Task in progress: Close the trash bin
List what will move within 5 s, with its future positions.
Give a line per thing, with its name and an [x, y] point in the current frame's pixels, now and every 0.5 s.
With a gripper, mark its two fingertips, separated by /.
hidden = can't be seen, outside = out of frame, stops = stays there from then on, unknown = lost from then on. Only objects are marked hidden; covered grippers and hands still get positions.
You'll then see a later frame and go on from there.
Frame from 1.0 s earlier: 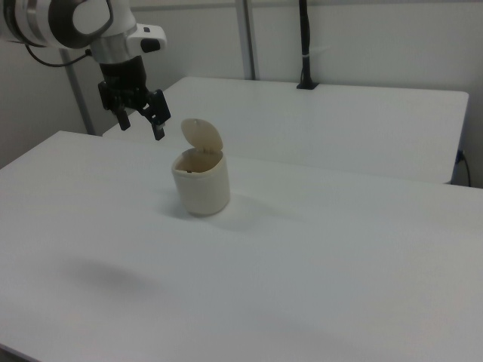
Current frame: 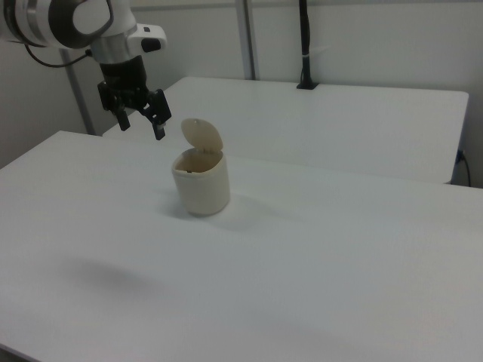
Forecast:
cream trash bin lid: [202, 135] [202, 135] [202, 135] [202, 135] [202, 135] [202, 135] [202, 136] [201, 140] [200, 145] [198, 149] [198, 155]
gripper: [161, 137]/[129, 129] [161, 141]/[138, 135] [174, 112]/[174, 112] [191, 98]/[191, 98] [196, 103]/[196, 103] [204, 116]/[204, 116] [203, 112]/[203, 112] [200, 121]/[200, 121] [195, 132]/[195, 132] [195, 146]/[195, 146] [194, 155]/[194, 155]

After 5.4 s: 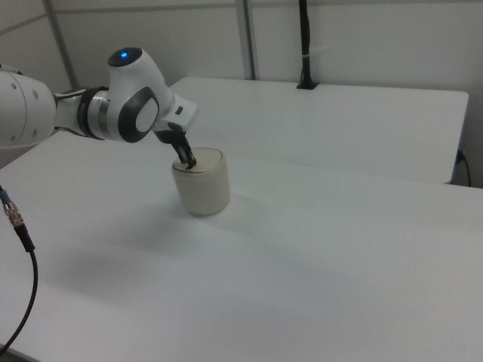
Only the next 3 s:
gripper: [194, 163]/[194, 163] [194, 166]/[194, 165] [195, 164]/[195, 164] [185, 145]/[185, 145] [156, 137]/[150, 130] [142, 140]/[126, 124] [160, 138]/[132, 128]

